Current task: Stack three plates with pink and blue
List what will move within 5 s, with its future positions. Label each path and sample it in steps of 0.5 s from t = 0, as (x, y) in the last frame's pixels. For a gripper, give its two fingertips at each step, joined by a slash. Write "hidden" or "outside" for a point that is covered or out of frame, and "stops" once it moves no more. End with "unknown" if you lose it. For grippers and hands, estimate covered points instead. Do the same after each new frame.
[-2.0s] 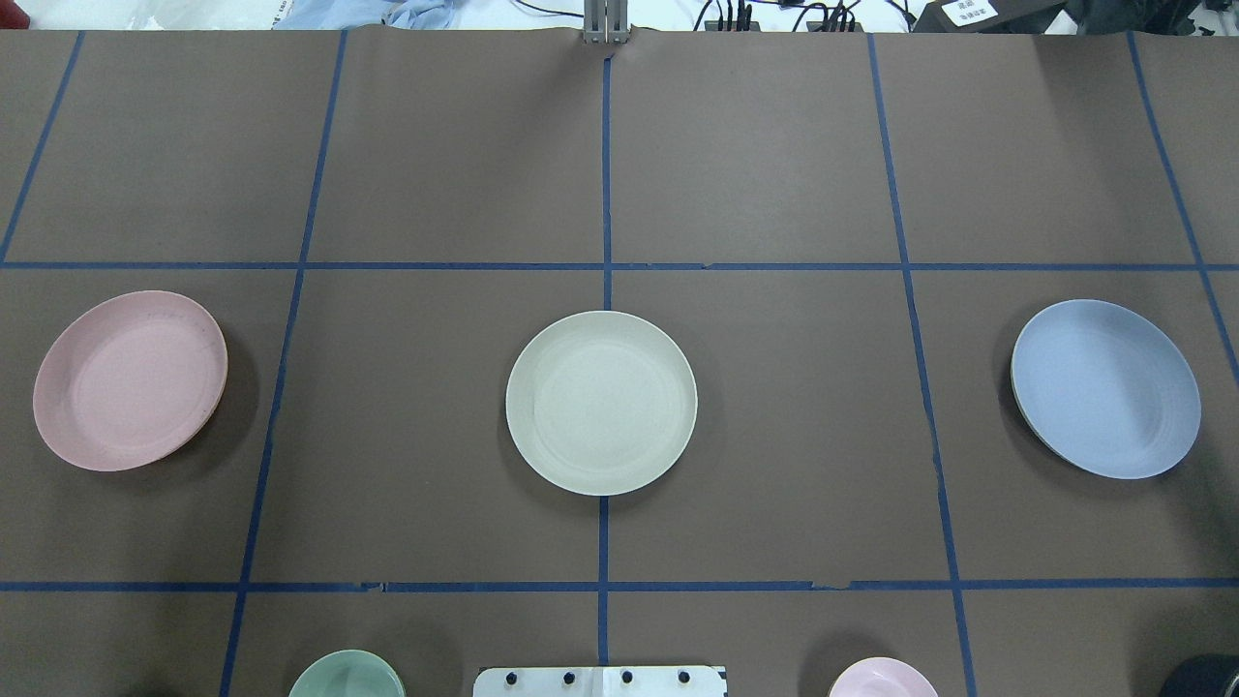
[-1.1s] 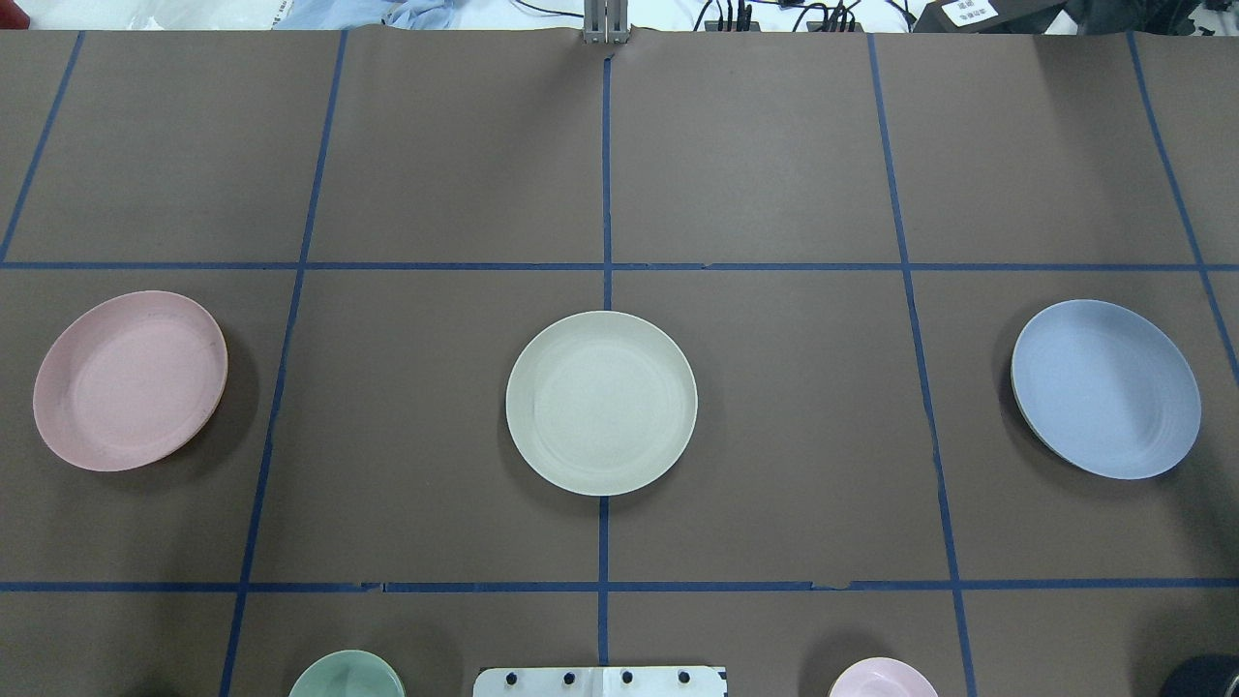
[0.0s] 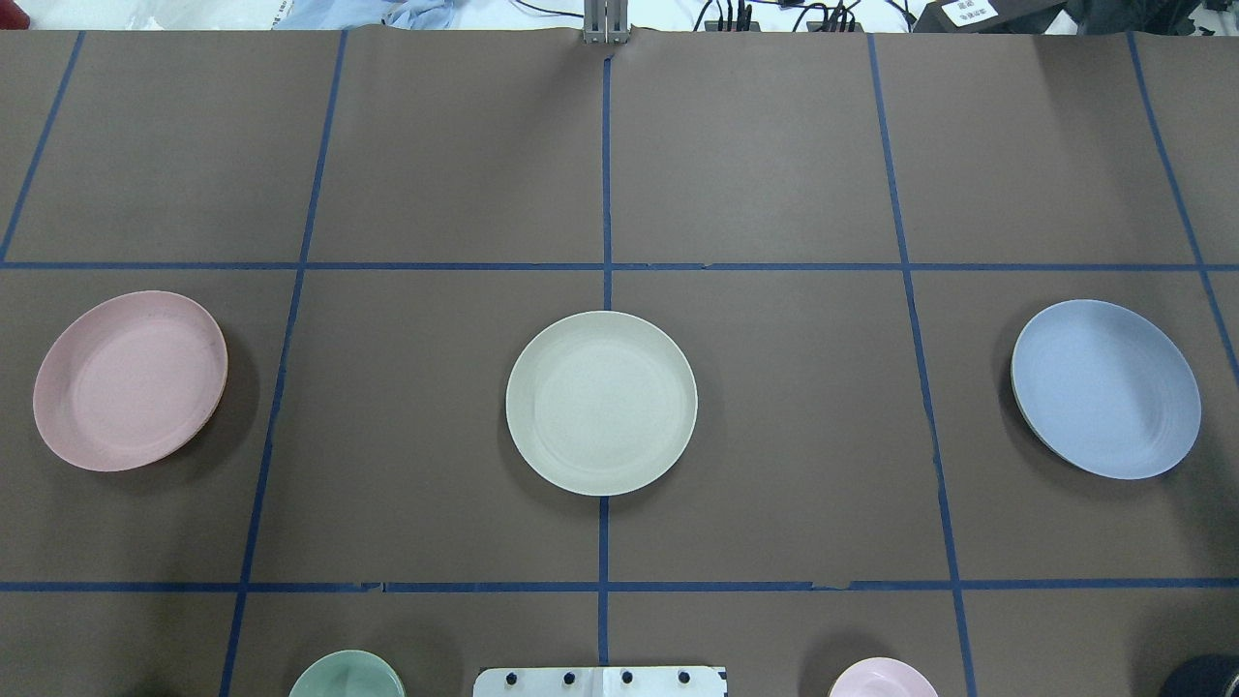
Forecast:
pink plate: (130, 379) (130, 379) (130, 379) (130, 379) (130, 379) (131, 379) (163, 375) (267, 358) (371, 341) (461, 340) (535, 360)
robot's left gripper: outside outside outside outside/(13, 355) (3, 366)/(60, 374) (28, 381)/(74, 390) (62, 385)/(70, 386) (108, 375)/(111, 375) (215, 336)/(217, 335) (415, 360)/(417, 359) (487, 384)/(490, 384)
robot's right gripper: outside outside outside outside outside outside outside outside outside (1222, 302)/outside (1221, 304)/outside

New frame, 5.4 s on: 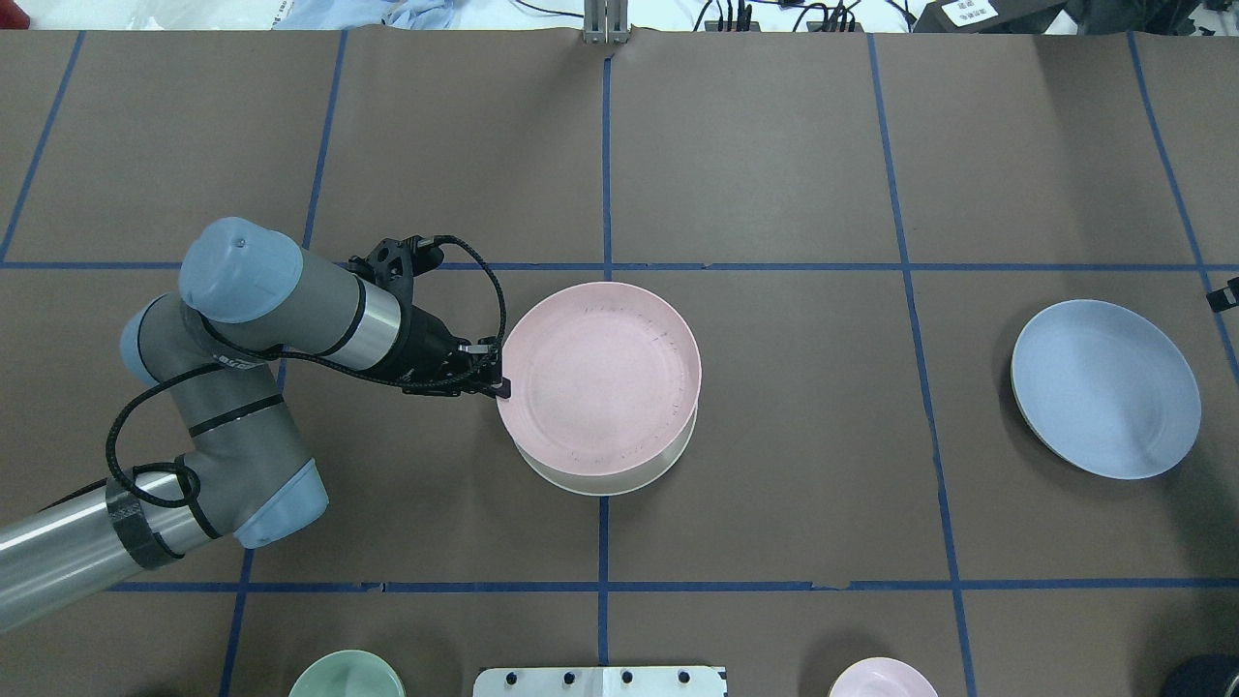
blue plate: (1105, 389) (1105, 389) (1105, 389) (1103, 388) (1099, 385) (1094, 383) (1074, 376) (995, 317) (819, 287) (651, 353) (596, 379)
robot's left gripper: (503, 389)/(506, 388) (498, 394)/(515, 389) (454, 368)/(505, 351) (412, 339)/(462, 319) (409, 336)/(459, 315) (410, 334)/(460, 313) (406, 330)/(456, 310) (327, 311)/(375, 307) (226, 315)/(274, 320) (216, 318)/(266, 323) (214, 318)/(266, 323)
robot's right gripper: (1220, 306)/outside (1220, 306)/outside (1215, 319)/outside (1171, 345)/(1230, 337) (1153, 366)/(1201, 360) (1163, 367)/(1172, 366) (1150, 357)/(1154, 356) (1096, 314)/(1099, 314) (915, 306)/(918, 308) (740, 377)/(744, 379) (690, 405)/(694, 406)

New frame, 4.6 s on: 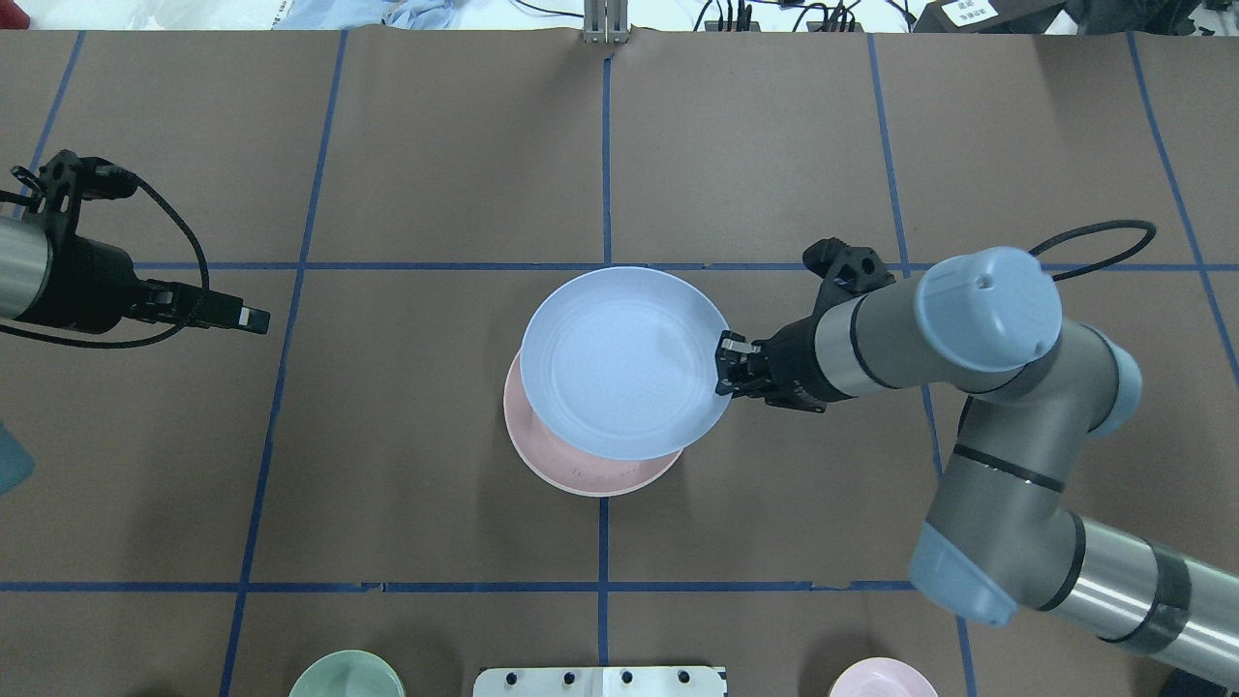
blue plate: (627, 362) (597, 383) (600, 402) stops
robot's left gripper: (216, 318)/(266, 323) (214, 318)/(266, 323) (215, 318)/(267, 323) (198, 319)/(252, 326) (57, 311)/(112, 335) outside outside outside outside outside outside
robot's right gripper: (726, 385)/(730, 387) (689, 405)/(693, 407) (674, 418)/(707, 431) (745, 354)/(814, 385) (969, 327)/(1043, 337) outside outside outside outside stops

